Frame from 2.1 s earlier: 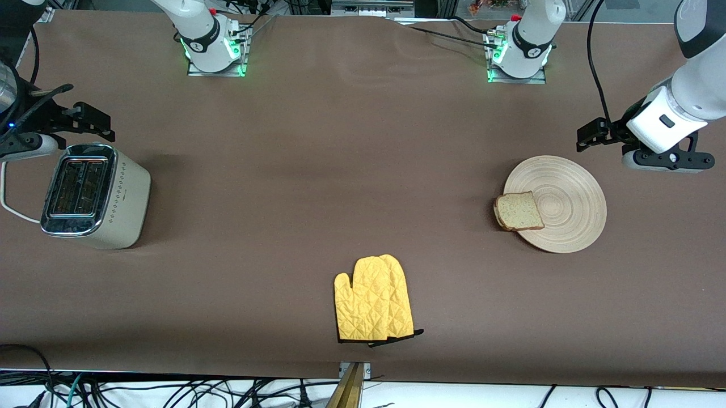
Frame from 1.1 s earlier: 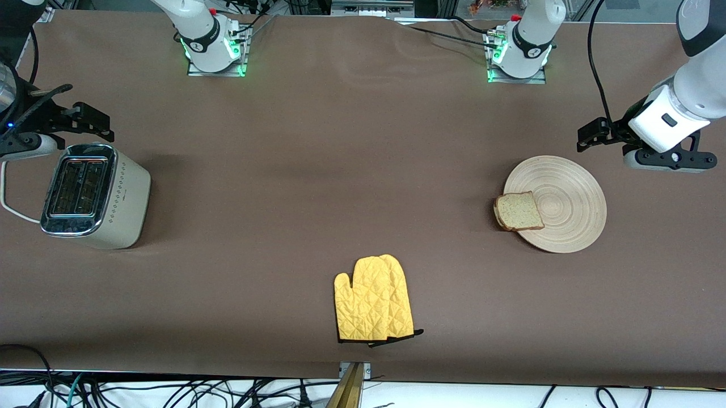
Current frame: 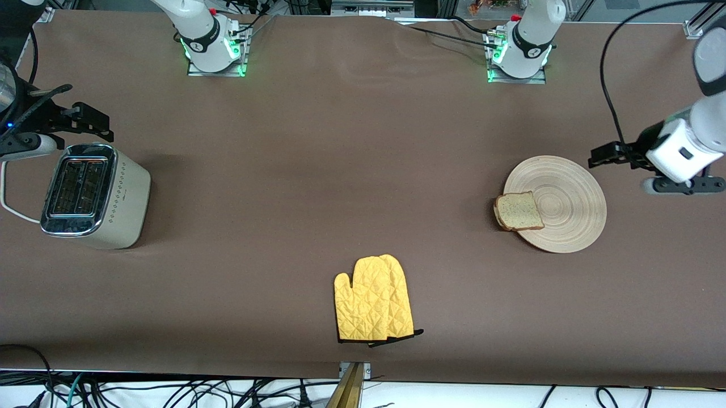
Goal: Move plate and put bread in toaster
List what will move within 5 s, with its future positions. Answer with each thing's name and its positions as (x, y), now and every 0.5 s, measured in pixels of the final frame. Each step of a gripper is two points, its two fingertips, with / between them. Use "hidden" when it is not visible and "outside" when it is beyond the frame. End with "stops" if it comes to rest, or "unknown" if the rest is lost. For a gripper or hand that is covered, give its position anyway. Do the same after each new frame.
round wooden plate: (555, 204) (555, 204) (555, 204) (555, 204) (555, 204) (555, 204) (555, 204) (553, 204) (550, 203) (522, 207) (466, 205)
slice of bread: (518, 211) (518, 211) (518, 211) (518, 211) (518, 211) (518, 211) (518, 211) (517, 212) (512, 213) (481, 215) (425, 211)
robot's left gripper: (590, 163)/(629, 163) (614, 174)/(644, 176) (609, 183)/(626, 185) (612, 193)/(622, 198) (606, 193)/(615, 200) (595, 194)/(601, 201) (591, 197)/(595, 202) (587, 199)/(587, 200) (585, 197)/(586, 198) (564, 203)/(564, 204) (490, 211)/(490, 211)

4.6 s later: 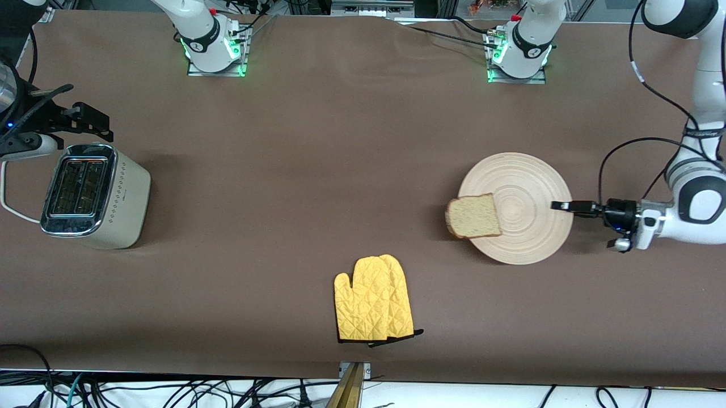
round wooden plate: (515, 209) (452, 204) (393, 201) (380, 203) stops
slice of bread: (473, 215) (411, 210) (352, 205) (341, 207) stops
robot's left gripper: (551, 204)/(551, 205) (472, 211)/(472, 211) (429, 201)/(430, 202) (416, 202)/(417, 203) (434, 205)/(439, 213) (501, 198)/(511, 215) (551, 187)/(575, 206) (569, 180)/(612, 189) (581, 156)/(624, 158) stops
robot's right gripper: (64, 145)/(109, 138) (64, 145)/(109, 138) (62, 145)/(108, 138) (62, 145)/(108, 139) (104, 158)/(143, 149) (196, 191)/(225, 182) (252, 207)/(271, 197) (294, 212)/(309, 201) (313, 211)/(325, 202) (319, 211)/(326, 206) (322, 211)/(324, 210)

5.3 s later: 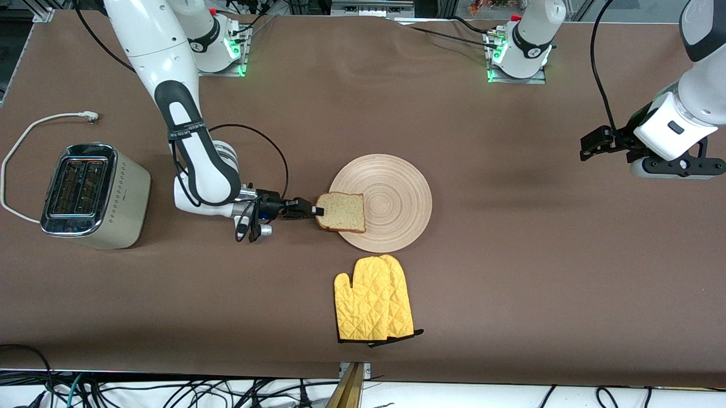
slice of bread: (340, 212) (315, 206) (239, 177) (155, 162) (95, 168) (54, 174) (52, 178) (57, 182) (66, 185) (75, 189) (78, 190)
robot's right gripper: (323, 213)/(324, 212) (302, 209)/(303, 208) (215, 179)/(217, 178) (124, 160)/(126, 159) (58, 164)/(61, 163) (26, 173)/(30, 173) (27, 178)/(30, 178) (32, 184)/(35, 184) (37, 190)/(40, 190) (31, 191)/(49, 191) (10, 192)/(55, 191)

